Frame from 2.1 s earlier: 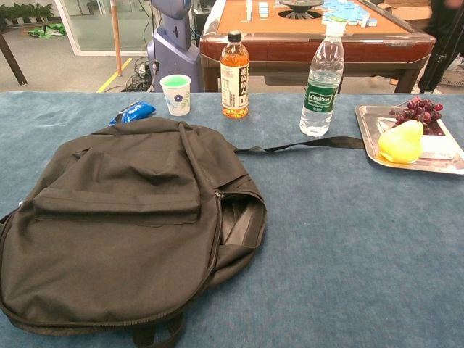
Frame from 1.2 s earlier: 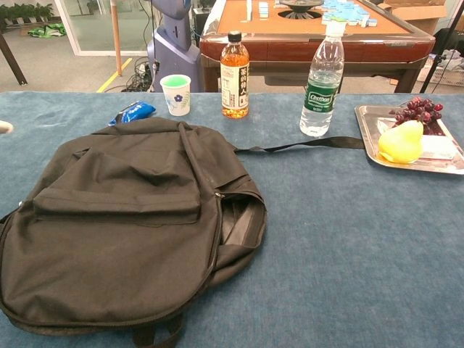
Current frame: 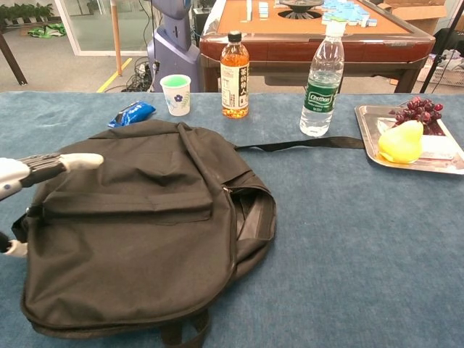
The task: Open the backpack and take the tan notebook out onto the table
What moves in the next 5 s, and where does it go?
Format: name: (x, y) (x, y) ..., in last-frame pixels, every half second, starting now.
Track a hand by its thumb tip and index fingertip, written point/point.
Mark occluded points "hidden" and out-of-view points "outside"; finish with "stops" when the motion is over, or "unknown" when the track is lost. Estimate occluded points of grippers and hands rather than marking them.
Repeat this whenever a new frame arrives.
black backpack: (142, 226) (154, 220) (147, 202) (137, 179) (133, 172) (133, 172) (138, 178) (145, 183) (140, 179) (137, 177) (135, 177)
tan spiral notebook: hidden hidden (162, 207) (156, 206) (152, 206) (151, 207) stops
left robot hand: (47, 251)/(103, 160) (67, 220)/(115, 181) (62, 152)/(109, 138) (52, 122)/(89, 108) (47, 109)/(79, 98) (45, 110)/(78, 99) (57, 114)/(88, 104) (72, 114)/(101, 108) (63, 110)/(91, 105) (57, 107)/(85, 102) (55, 108)/(83, 102)
right robot hand: outside outside outside outside (391, 234)/(319, 167) (299, 266)/(225, 207) (261, 258)/(194, 207) (250, 254)/(188, 207) (226, 259)/(168, 214) (204, 256)/(153, 215) (193, 251)/(147, 213)

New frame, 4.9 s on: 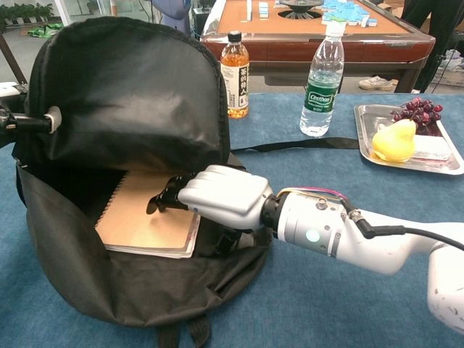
black backpack: (136, 177) (135, 177) (134, 175) (134, 174) (134, 176) (135, 180) (137, 181) (137, 187) (133, 209) (130, 217) (128, 219)
tan spiral notebook: (152, 210) (151, 210) (150, 208) (154, 204) (150, 180) (141, 127) (187, 59) (329, 39) (340, 52) (330, 107) (289, 153)
left robot hand: (55, 108)/(83, 102) (54, 107)/(83, 102) (52, 105)/(80, 100) (51, 104)/(79, 99) (53, 107)/(80, 101) (57, 110)/(80, 100) (66, 106)/(74, 86) (68, 104)/(68, 72) (66, 107)/(69, 65) (58, 114)/(59, 55) (50, 116)/(51, 52)
right robot hand: (196, 252)/(148, 212) (184, 246)/(142, 213) (178, 233)/(152, 215) (175, 209)/(162, 202) (170, 155)/(159, 139) (183, 75)/(171, 52) (232, 0)/(218, 0) outside outside (356, 33)/(342, 14) (293, 106)/(271, 70)

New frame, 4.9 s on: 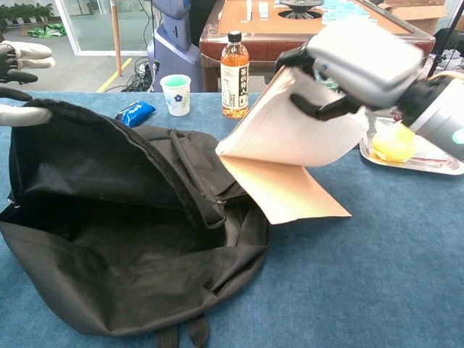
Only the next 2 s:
black backpack: (128, 218) (127, 220) (129, 228) stops
tan spiral notebook: (292, 145) (277, 186) (276, 206) stops
left robot hand: (51, 115)/(52, 51) (44, 120)/(48, 54) (0, 145)/(35, 80) outside outside
right robot hand: (291, 96)/(277, 72) (297, 144)/(246, 65) (360, 134)/(307, 42) outside outside

